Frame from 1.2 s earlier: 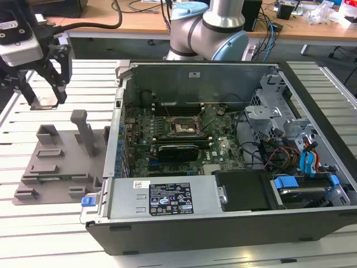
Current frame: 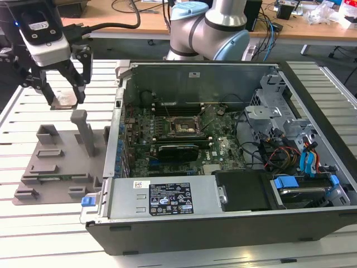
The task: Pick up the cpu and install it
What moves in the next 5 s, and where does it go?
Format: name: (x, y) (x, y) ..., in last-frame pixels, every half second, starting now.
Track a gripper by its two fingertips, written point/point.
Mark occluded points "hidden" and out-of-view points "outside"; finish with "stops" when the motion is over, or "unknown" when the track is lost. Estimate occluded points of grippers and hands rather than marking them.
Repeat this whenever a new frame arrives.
silver square CPU: (64, 100) (73, 100) (82, 100) (90, 100) (97, 100) (103, 100) (110, 99) (116, 99) (122, 99) (129, 99) (140, 99)
gripper: (81, 102)/(56, 104) (88, 102)/(63, 104) (96, 102)/(71, 104) (104, 102)/(79, 104) (113, 102)/(88, 104) (117, 102)/(93, 104) (124, 102)/(100, 103) (131, 102)/(107, 103) (136, 102)/(113, 103) (144, 102)/(120, 103) (153, 101)/(130, 103)

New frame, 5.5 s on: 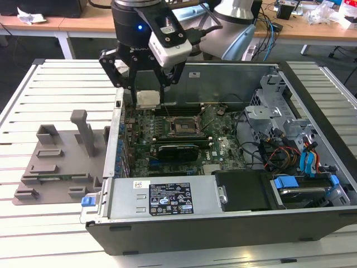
silver square CPU: (148, 99) (157, 97) (165, 95) (174, 93) (182, 90) (189, 89) (194, 87) (196, 89) (196, 91) stops
gripper: (161, 102)/(137, 103) (170, 99)/(147, 101) (177, 97)/(155, 98) (186, 94)/(165, 96) (194, 92)/(173, 93) (200, 90)/(180, 91) (204, 89)/(184, 90) (205, 90)/(186, 92) (205, 94)/(186, 95) stops

